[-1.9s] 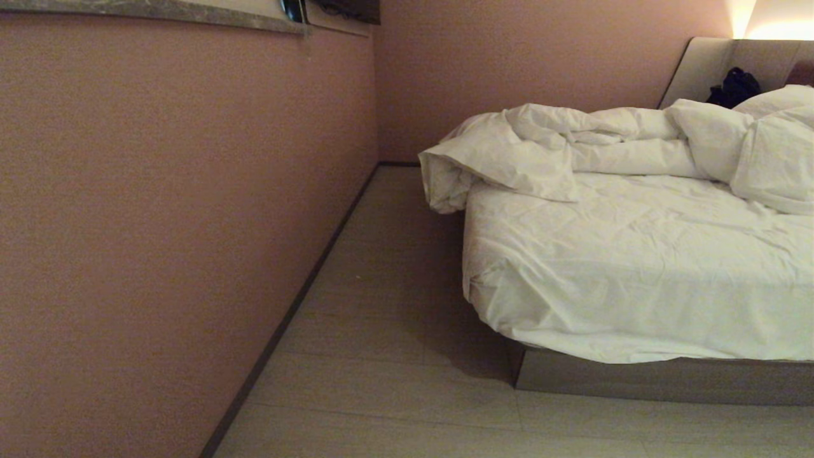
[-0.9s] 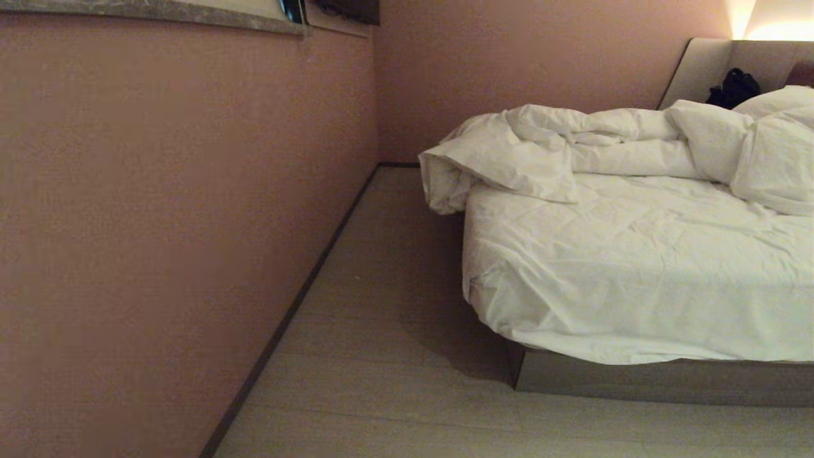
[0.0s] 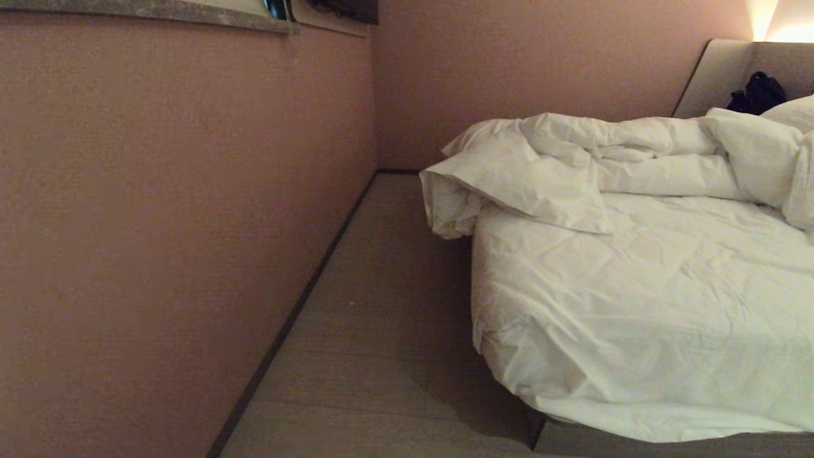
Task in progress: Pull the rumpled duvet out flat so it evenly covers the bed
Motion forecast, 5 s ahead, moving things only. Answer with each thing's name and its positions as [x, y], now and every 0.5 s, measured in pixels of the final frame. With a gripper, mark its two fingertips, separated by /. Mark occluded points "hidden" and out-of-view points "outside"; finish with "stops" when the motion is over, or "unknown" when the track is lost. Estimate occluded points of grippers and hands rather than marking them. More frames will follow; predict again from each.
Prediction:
white duvet: [655, 165] [658, 170] [661, 174] [663, 178] [642, 178] [618, 179] [597, 180] [574, 182] [550, 181] [526, 181] [495, 181]

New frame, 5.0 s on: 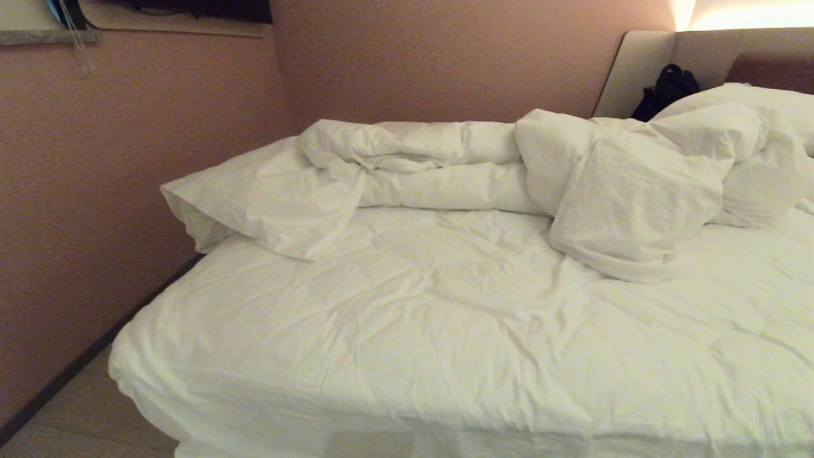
white duvet: [495, 181] [465, 180] [438, 179] [426, 179] stops
robot's right gripper: outside outside outside outside outside outside outside outside outside [693, 253]/[693, 253] [614, 202]/[614, 202]

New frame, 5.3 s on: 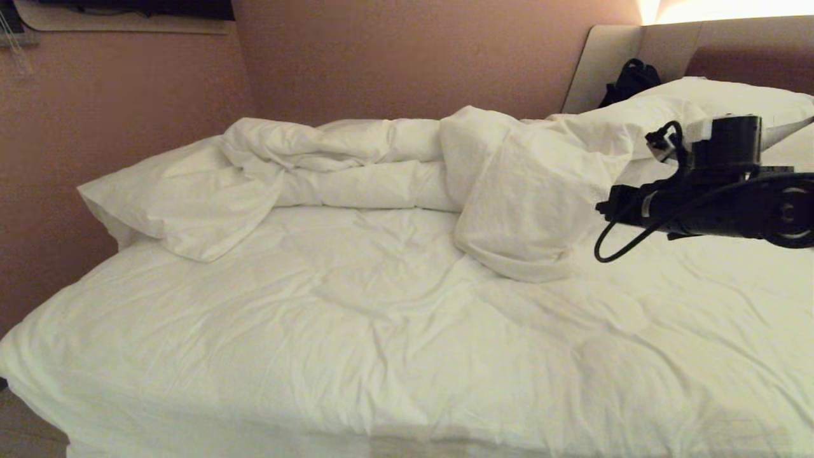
robot's right gripper: [590, 206]/[590, 206] [571, 207]/[571, 207] [548, 210]/[570, 215] [543, 210]/[579, 219] [553, 208]/[594, 220] [538, 211]/[574, 226] [527, 219]/[562, 233] [529, 224]/[556, 235] [543, 219]/[544, 219] [555, 198]/[555, 198] [595, 147]/[595, 147]

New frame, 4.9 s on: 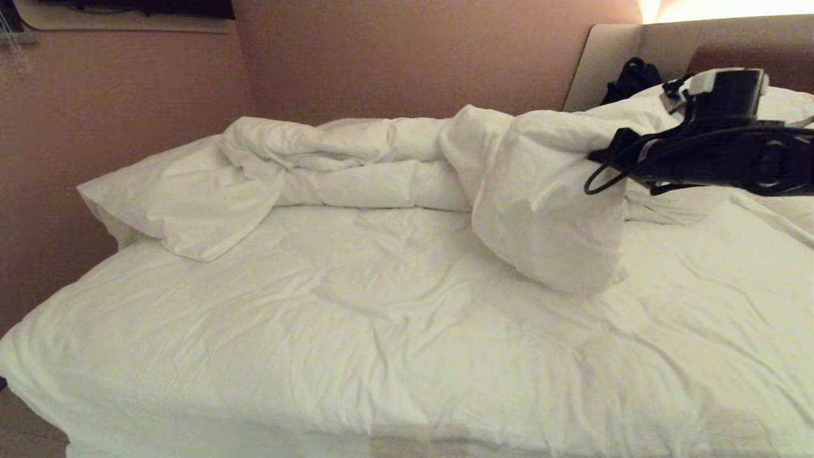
white duvet: [436, 178] [464, 172] [493, 165] [516, 162] [518, 171] [521, 180] [522, 191] [524, 201] [524, 207] [524, 216] [530, 233]
robot's right gripper: [586, 155]/[587, 155] [680, 98]/[681, 98] outside outside stops

